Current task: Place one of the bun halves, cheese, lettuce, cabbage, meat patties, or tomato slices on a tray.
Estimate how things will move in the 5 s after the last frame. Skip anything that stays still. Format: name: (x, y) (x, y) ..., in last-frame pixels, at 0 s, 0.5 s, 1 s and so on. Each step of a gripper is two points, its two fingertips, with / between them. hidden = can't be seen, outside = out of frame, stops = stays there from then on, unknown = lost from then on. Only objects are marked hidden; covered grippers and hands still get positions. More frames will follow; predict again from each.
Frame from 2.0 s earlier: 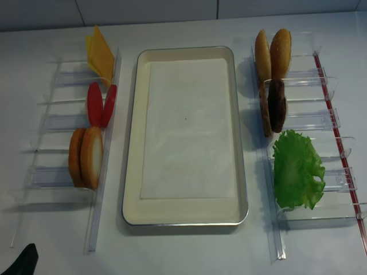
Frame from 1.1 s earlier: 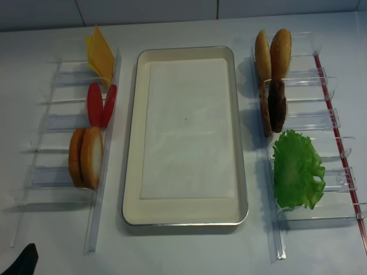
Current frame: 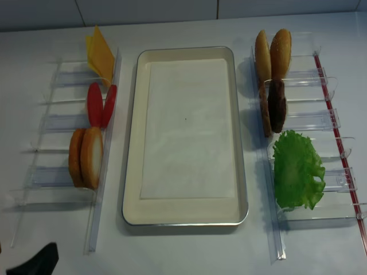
black robot gripper: (54, 244)/(0, 247) (90, 179)/(52, 181) (103, 135)/(70, 139) (114, 133)/(80, 138) (118, 132)/(83, 138) (118, 133)/(82, 139) (120, 137)/(83, 143) (120, 149)/(83, 151) (112, 150)/(83, 152) (103, 152)/(84, 153) (97, 150)/(83, 150)

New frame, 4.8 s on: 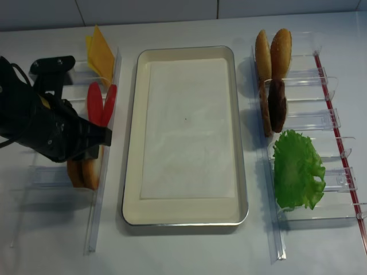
bun half with pale cut face: (92, 159) (93, 152) (98, 141) (119, 120) (151, 110) (172, 129) (193, 147) (194, 153) (193, 150) (193, 153) (193, 156)
black robot gripper: (97, 153)/(84, 153) (96, 145)/(83, 146) (99, 133)/(86, 135) (116, 112)/(103, 116) (145, 104)/(132, 109) (166, 122)/(154, 127) (188, 140)/(175, 145) (189, 147)/(177, 151) (188, 144)/(175, 148) (188, 146)/(175, 150) (187, 149)/(175, 153)

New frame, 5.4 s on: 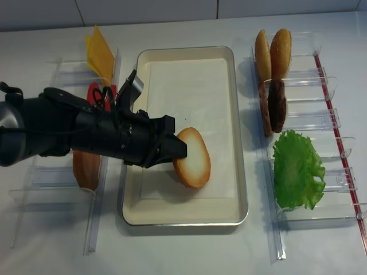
black robot gripper: (186, 151)/(174, 155) (186, 147)/(174, 151) (187, 148)/(174, 152) (187, 148)/(165, 153) (182, 148)/(160, 151) (172, 135)/(152, 138) (155, 111)/(139, 112) (113, 123)/(90, 124) (60, 171)/(35, 172) (22, 215)/(0, 220) (13, 237)/(0, 244)

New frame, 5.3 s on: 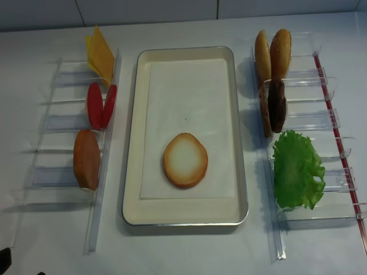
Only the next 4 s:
black robot gripper: (8, 250)/(0, 258) (16, 251)/(0, 259) (24, 253)/(0, 260) (27, 253)/(0, 260) (24, 251)/(0, 258) (21, 249)/(0, 256) stops

